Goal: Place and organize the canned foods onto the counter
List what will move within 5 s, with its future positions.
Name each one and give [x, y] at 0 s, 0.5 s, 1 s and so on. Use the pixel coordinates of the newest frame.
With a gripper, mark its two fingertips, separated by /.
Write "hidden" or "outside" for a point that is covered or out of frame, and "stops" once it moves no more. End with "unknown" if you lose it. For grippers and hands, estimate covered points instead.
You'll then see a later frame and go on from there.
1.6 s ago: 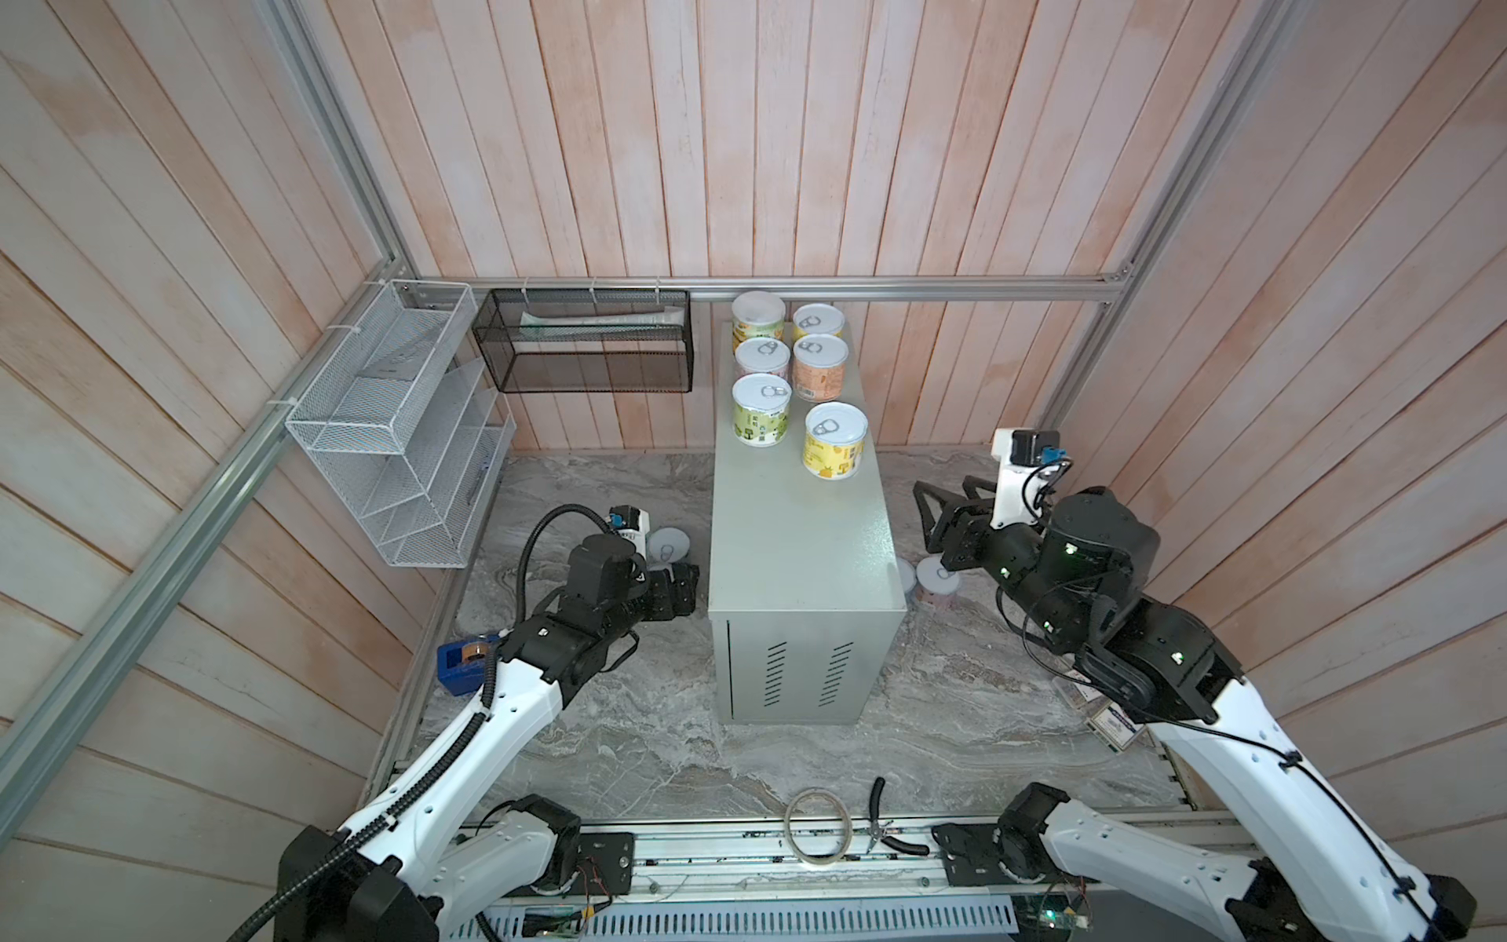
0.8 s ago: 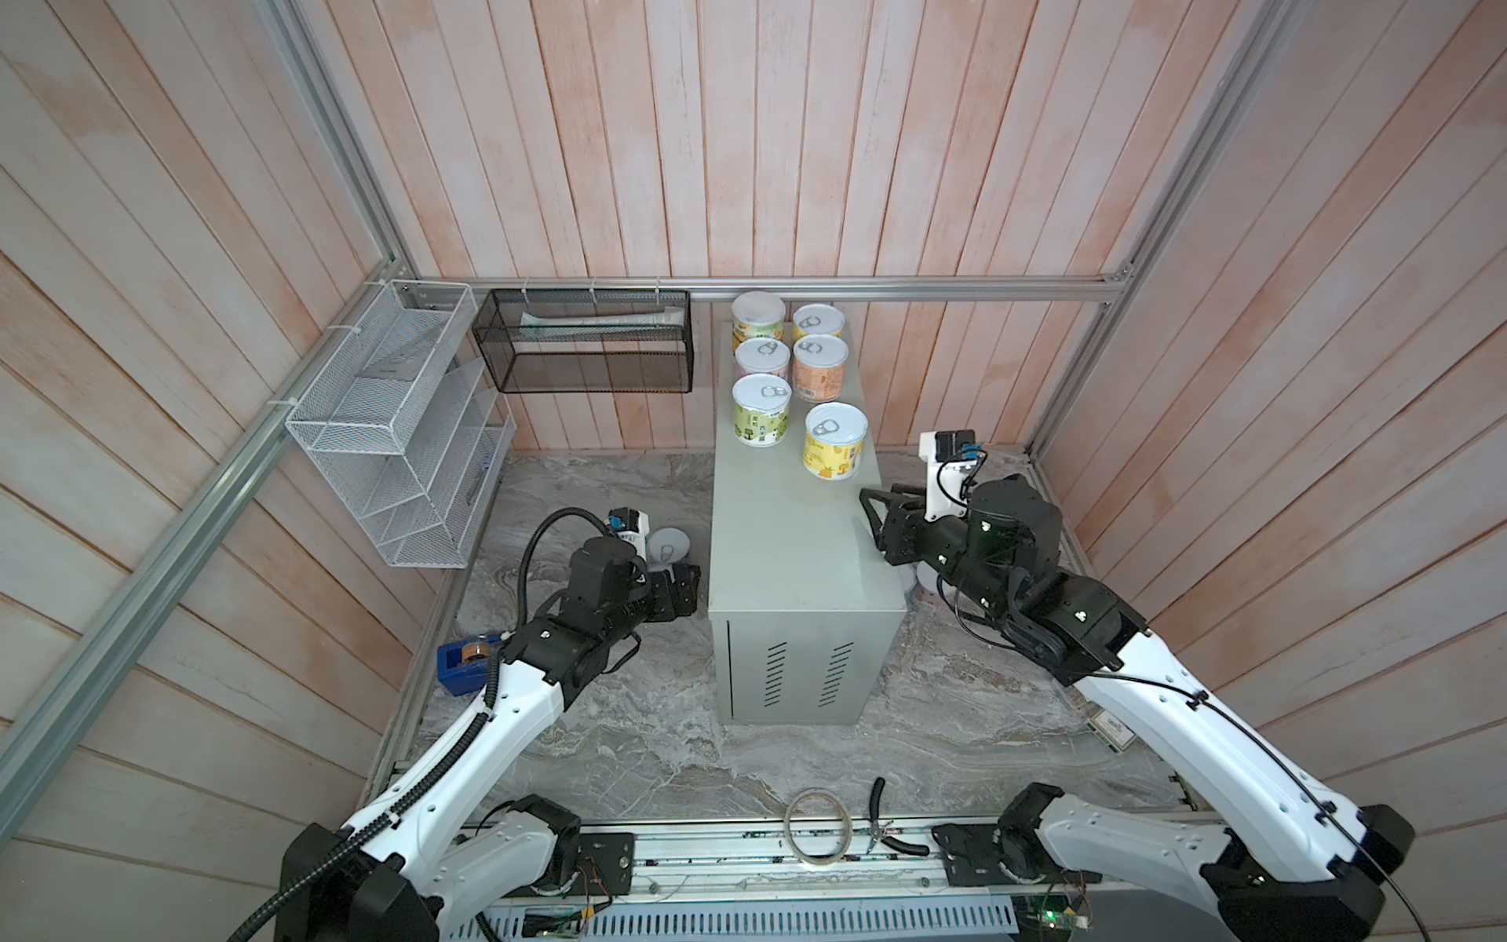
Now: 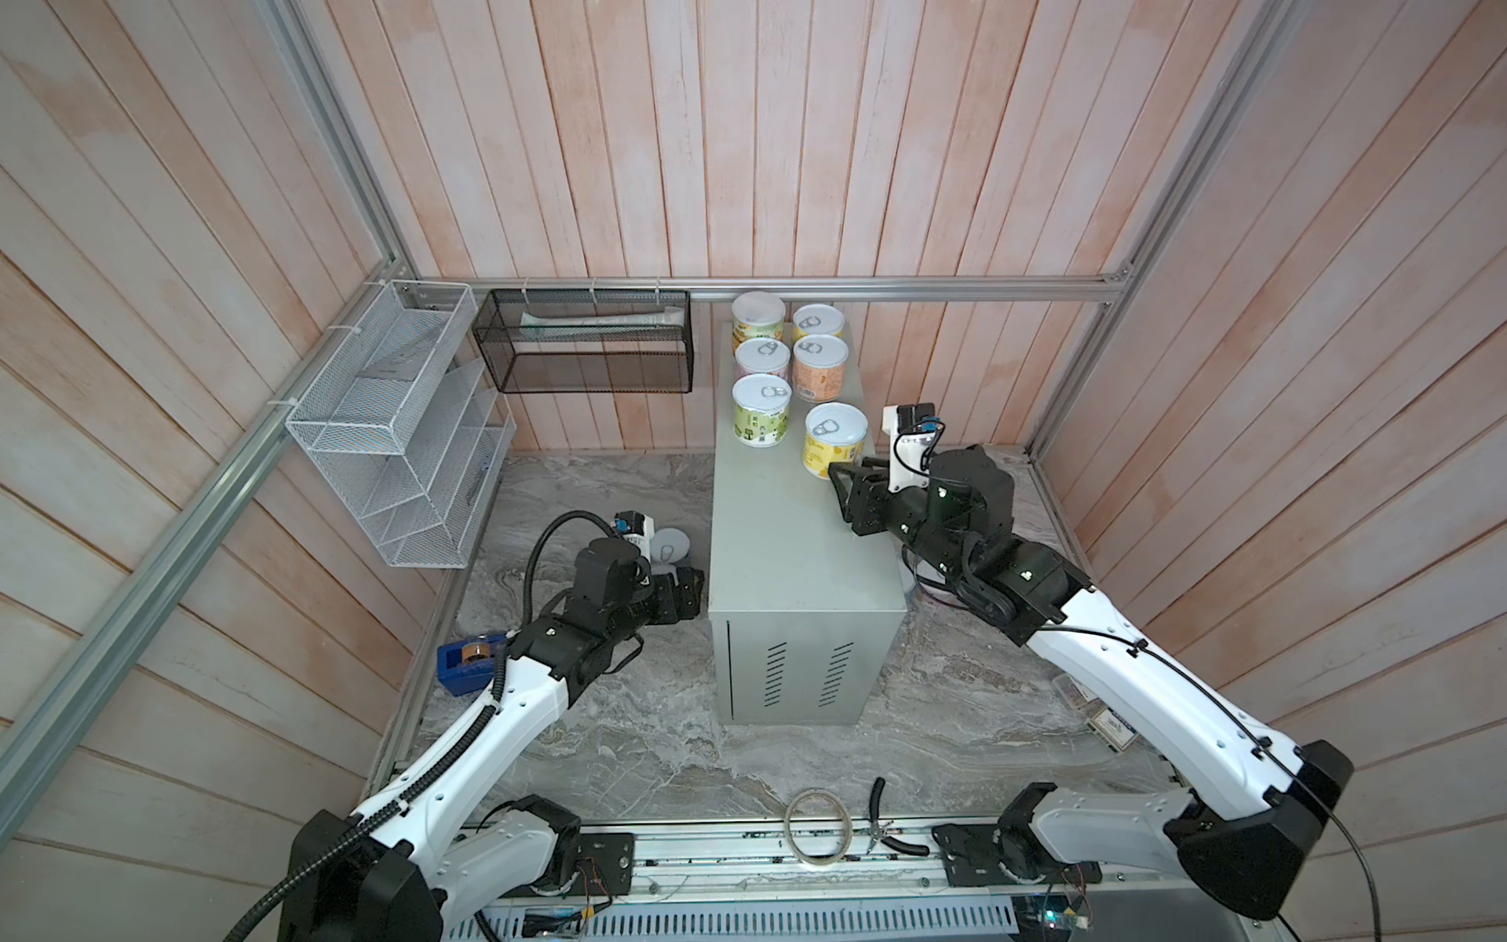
yellow can: [834, 440] [831, 427] [827, 415] [824, 406] stops
robot's left gripper: [651, 579]/[702, 576] [653, 581]/[704, 579] [651, 583]/[702, 580] [646, 582]/[697, 578] [645, 583]/[696, 579] [638, 582]/[692, 577] [625, 586]/[682, 580] [628, 603]/[684, 596] [638, 591]/[691, 584] stops
robot's right gripper: [830, 467]/[860, 463] [826, 448]/[856, 445] [816, 435]/[847, 432] [815, 424]/[847, 421] [815, 420]/[847, 418] [829, 448]/[869, 441] [931, 508]/[987, 516] [913, 540]/[964, 551] [907, 534]/[956, 544] stops

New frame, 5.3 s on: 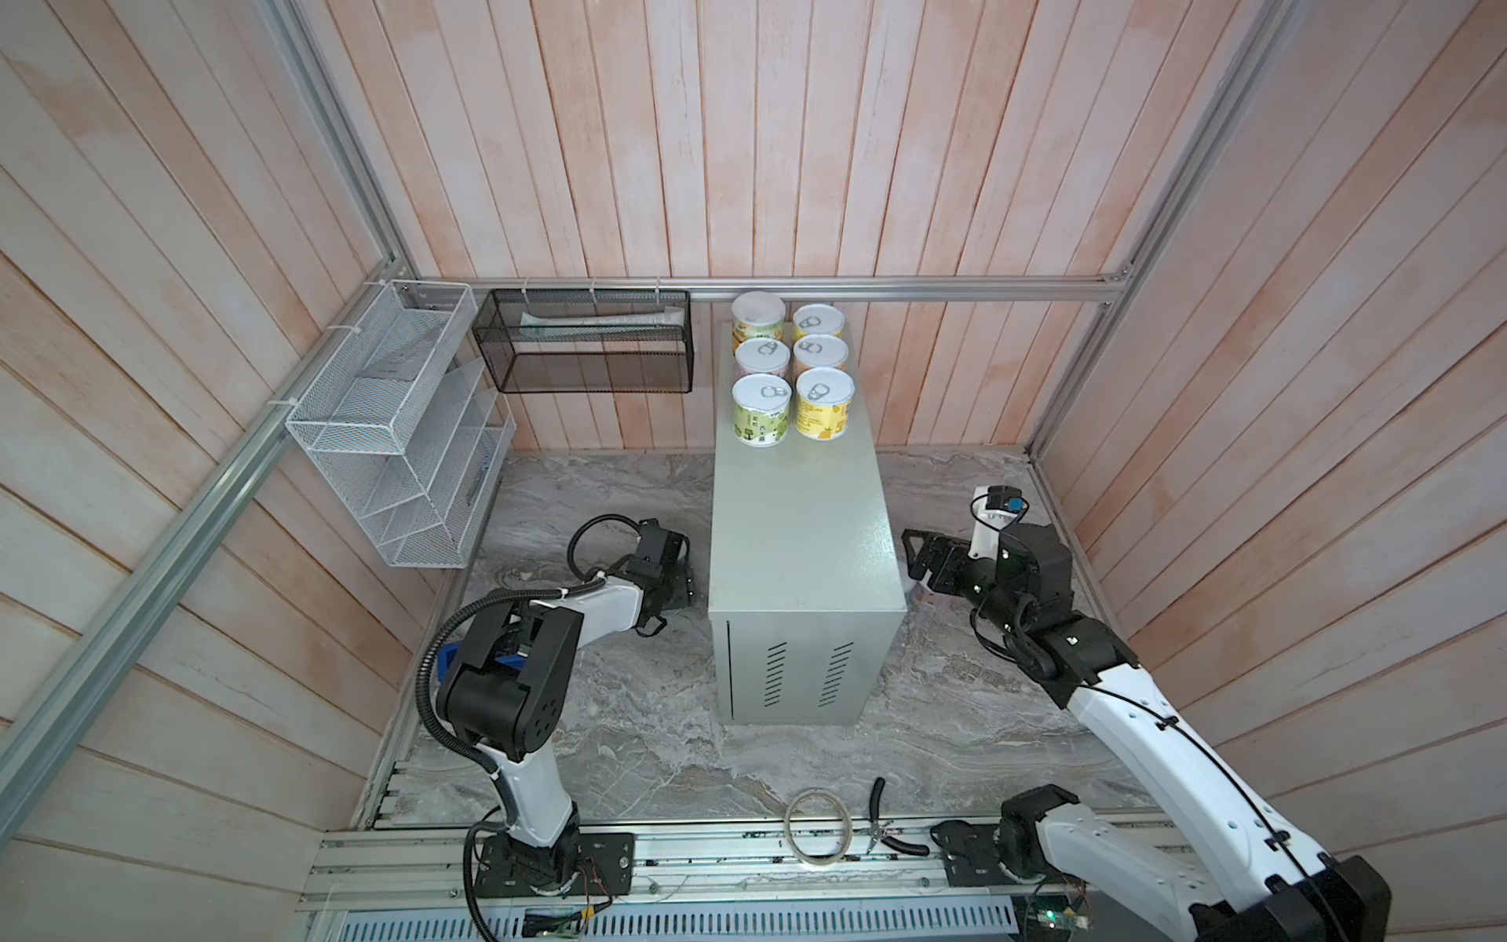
light blue can: hidden hidden [652, 589] [625, 536] [678, 484] [739, 470] [768, 465] stops
robot's left gripper: [644, 589]/[685, 584] [645, 604]/[686, 600] [628, 606]/[674, 603] [586, 529]/[642, 529] [651, 462]/[708, 469] [715, 453]/[768, 465] [749, 447]/[802, 460] [745, 440]/[798, 454] [735, 428]/[804, 447] [727, 422]/[801, 444] [726, 474]/[780, 489]

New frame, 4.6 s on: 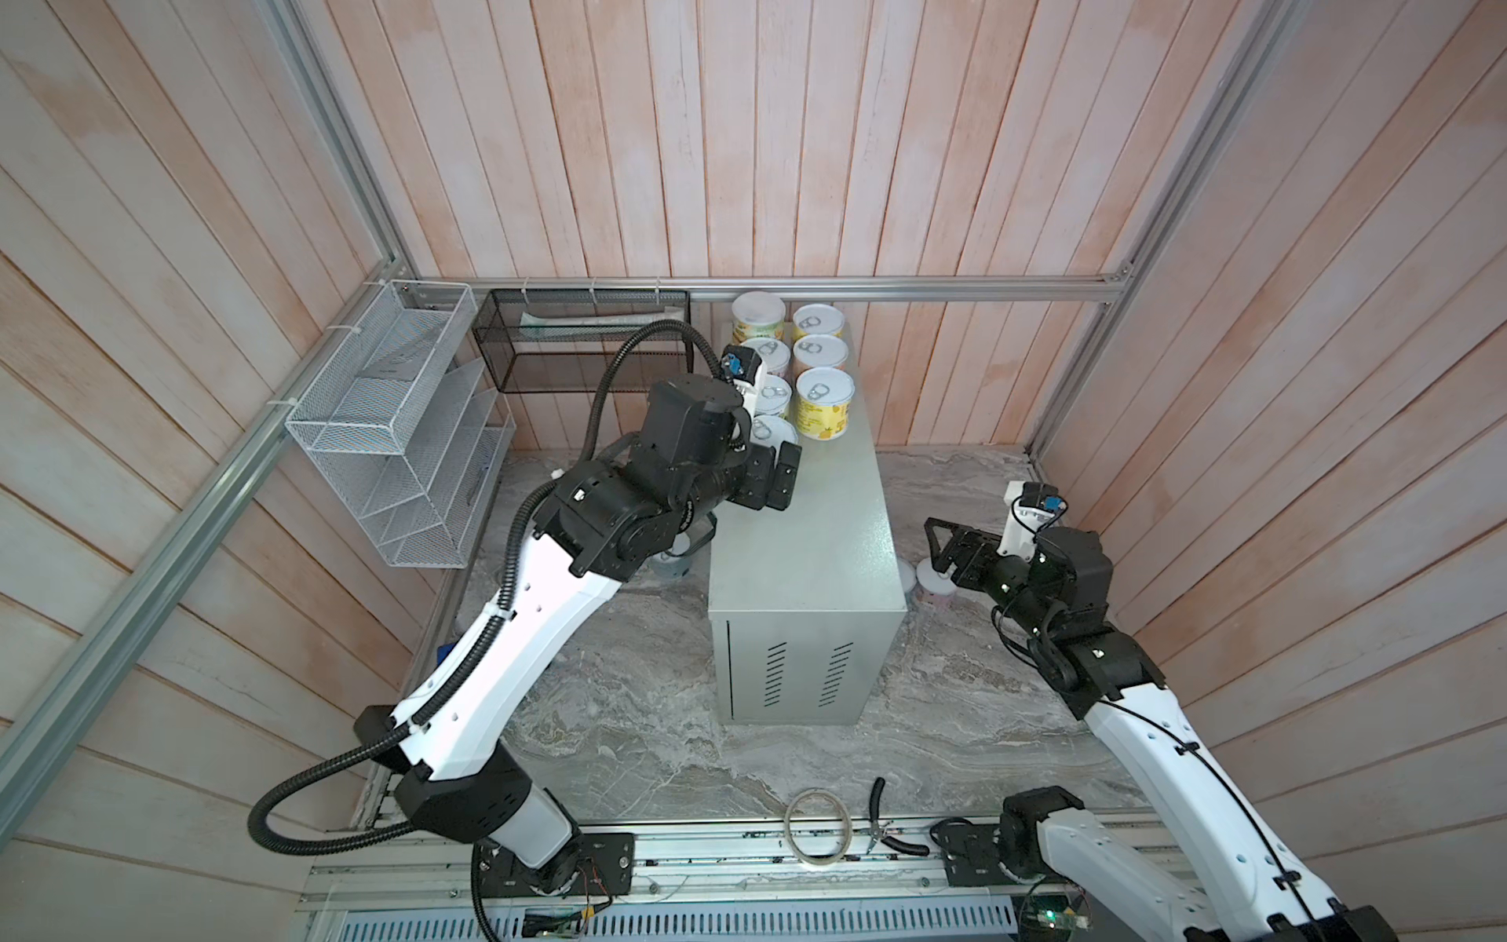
robot's left gripper: [723, 430]/[796, 453] [727, 474]/[781, 489] [731, 472]/[779, 483] [725, 465]/[769, 474] [725, 468]/[771, 477] [598, 490]/[676, 491] [595, 567]/[652, 552] [614, 562]/[667, 548] stops
robot's right gripper: [929, 522]/[972, 534] [930, 519]/[971, 531] [931, 518]/[972, 531] [931, 516]/[972, 528] [929, 516]/[970, 528] [950, 508]/[1003, 522] [945, 521]/[1000, 540] [929, 530]/[979, 551] [915, 543]/[958, 564] [916, 568]/[958, 589] [929, 578]/[975, 599]

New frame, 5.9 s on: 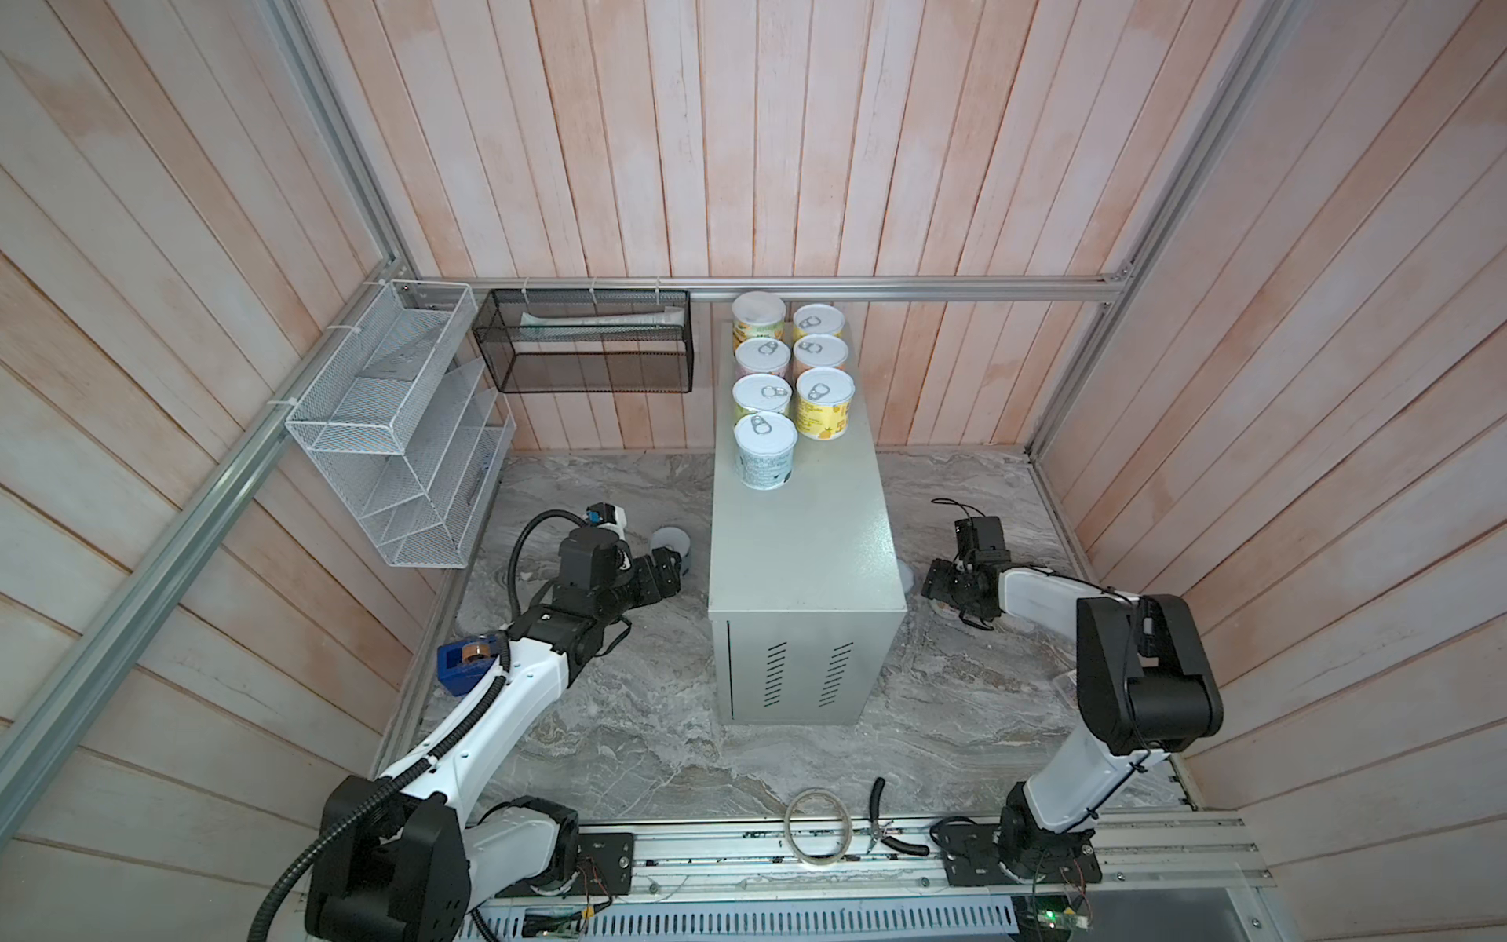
pink can: [942, 584] [952, 542] [961, 501] [899, 473] [860, 472] [852, 476] [852, 478] [852, 478] [852, 478] [846, 474] [838, 465]
robot's right gripper: [930, 585]/[969, 599] [935, 574]/[975, 588] [939, 498]/[983, 509] [862, 472]/[914, 468] [824, 478]/[876, 466] [816, 479]/[869, 465] [808, 465]/[869, 450] [874, 461]/[925, 452] [869, 494]/[904, 488] [839, 491]/[872, 485] [833, 483]/[865, 477]

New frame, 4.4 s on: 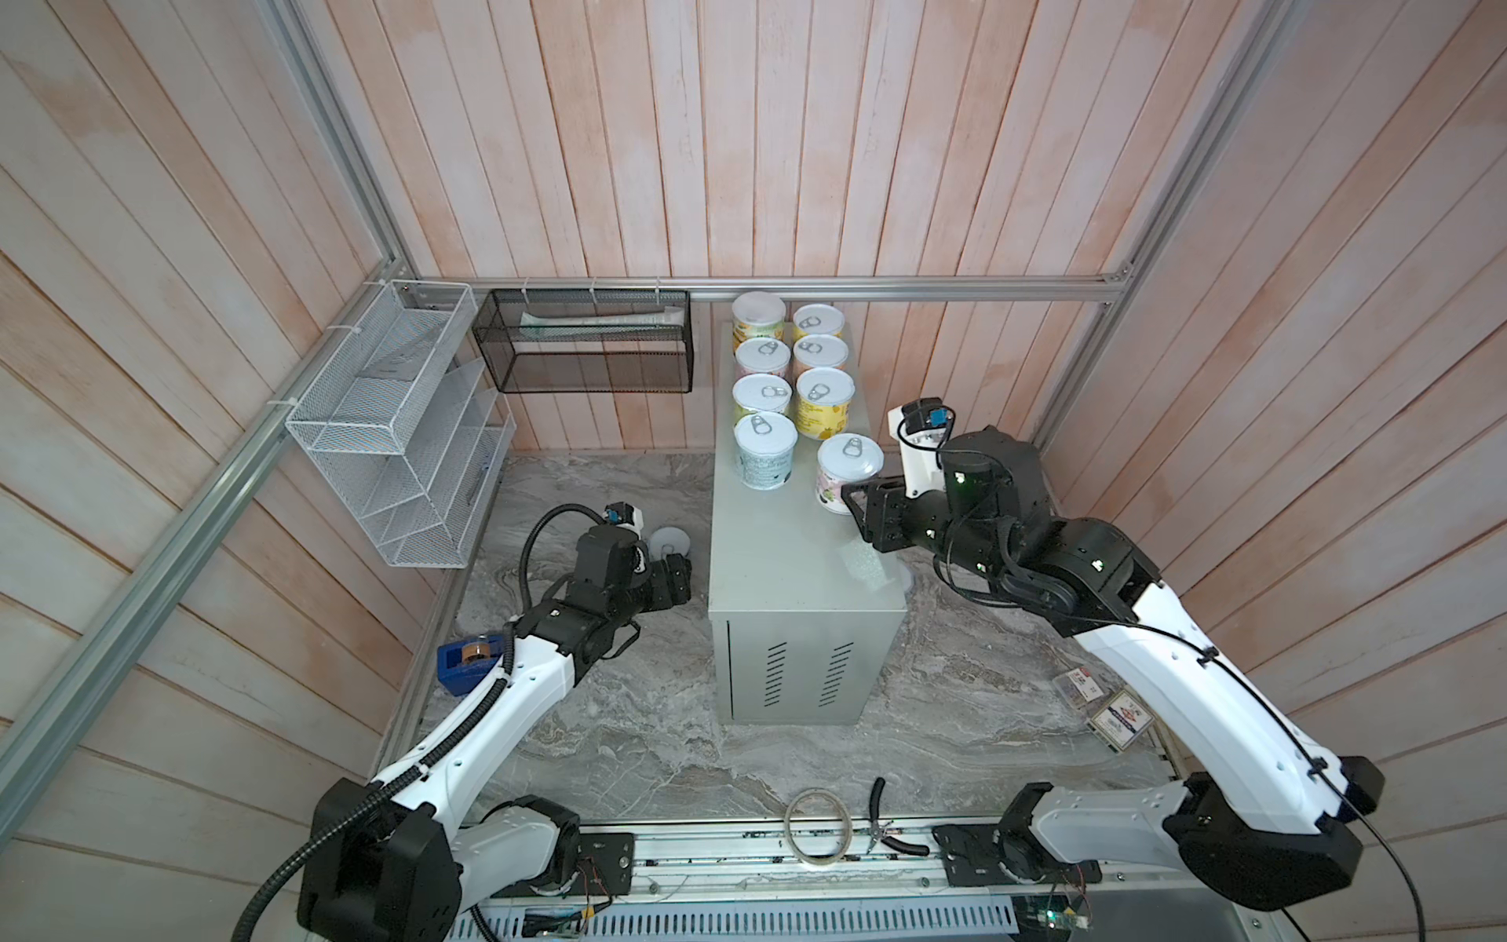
robot's right gripper: [842, 491]/[874, 486] [832, 484]/[864, 479] [836, 474]/[868, 469] [833, 471]/[864, 467] [829, 470]/[860, 466] [843, 462]/[888, 457] [923, 512]/[977, 520] [921, 512]/[972, 521] [918, 509]/[967, 516] [913, 510]/[960, 517] [922, 522]/[968, 532]

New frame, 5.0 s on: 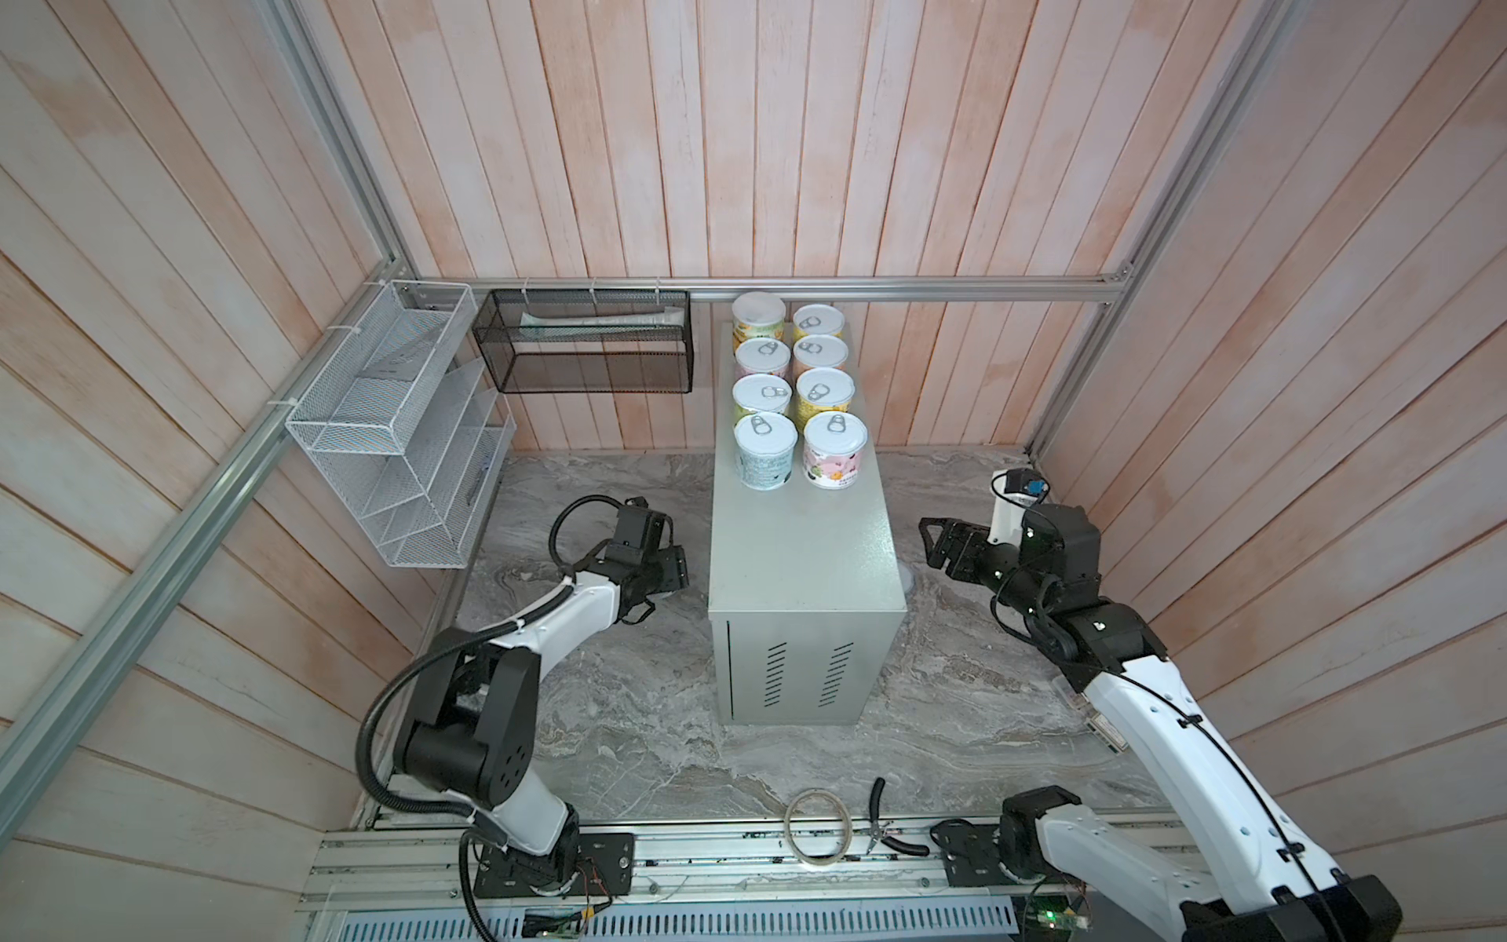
light blue can: [664, 568] [631, 538] [598, 508] [689, 498] [747, 507] hidden hidden [765, 504] stops
robot's left gripper: [641, 570]/[681, 564] [609, 586]/[657, 582] [569, 503]/[627, 505] [671, 480]/[727, 496] [733, 489]/[787, 510] [749, 485]/[801, 507] [739, 471]/[810, 501] [730, 429]/[807, 462] [588, 430]/[673, 438] [609, 518]/[674, 519] [630, 564]/[683, 560]
robot's right gripper: [922, 522]/[968, 532] [916, 539]/[960, 549] [917, 538]/[961, 547] [917, 538]/[961, 547] [918, 538]/[963, 546] [920, 537]/[965, 545] [916, 537]/[961, 545] [917, 536]/[961, 544] [916, 538]/[963, 546] [913, 546]/[962, 554] [896, 569]/[947, 577]

